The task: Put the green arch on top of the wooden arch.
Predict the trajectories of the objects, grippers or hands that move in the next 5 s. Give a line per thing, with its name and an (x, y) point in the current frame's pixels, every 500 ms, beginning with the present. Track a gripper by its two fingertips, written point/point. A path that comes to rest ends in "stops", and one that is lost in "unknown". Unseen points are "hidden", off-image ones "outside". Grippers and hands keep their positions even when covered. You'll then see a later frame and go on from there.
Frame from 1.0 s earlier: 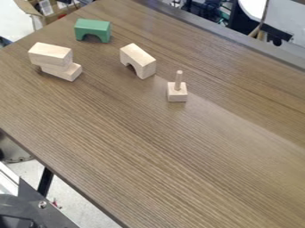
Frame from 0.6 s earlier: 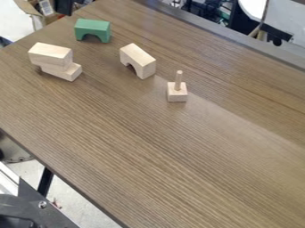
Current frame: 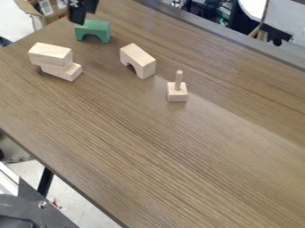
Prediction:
green arch block: (93, 30) (93, 30) (93, 30) (93, 30) (93, 30) hidden hidden (124, 2) (132, 7) (134, 16) (134, 26)
black robot gripper: (77, 23)/(91, 12) (91, 22)/(96, 10) (86, 25)/(91, 13) (85, 31)/(91, 19) (85, 36)/(90, 25) outside outside (112, 8)/(123, 0) (119, 14)/(133, 4) (120, 22)/(137, 12) (120, 31)/(139, 21)

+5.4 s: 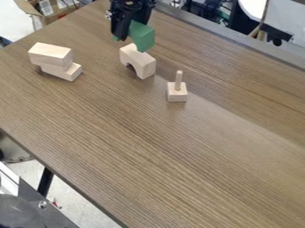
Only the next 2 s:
green arch block: (133, 33) (135, 35) (136, 37) (138, 42) (138, 46)
black robot gripper: (120, 39)/(140, 28) (122, 40)/(142, 30) (123, 42)/(143, 31) (124, 47)/(145, 36) (125, 50)/(145, 40)

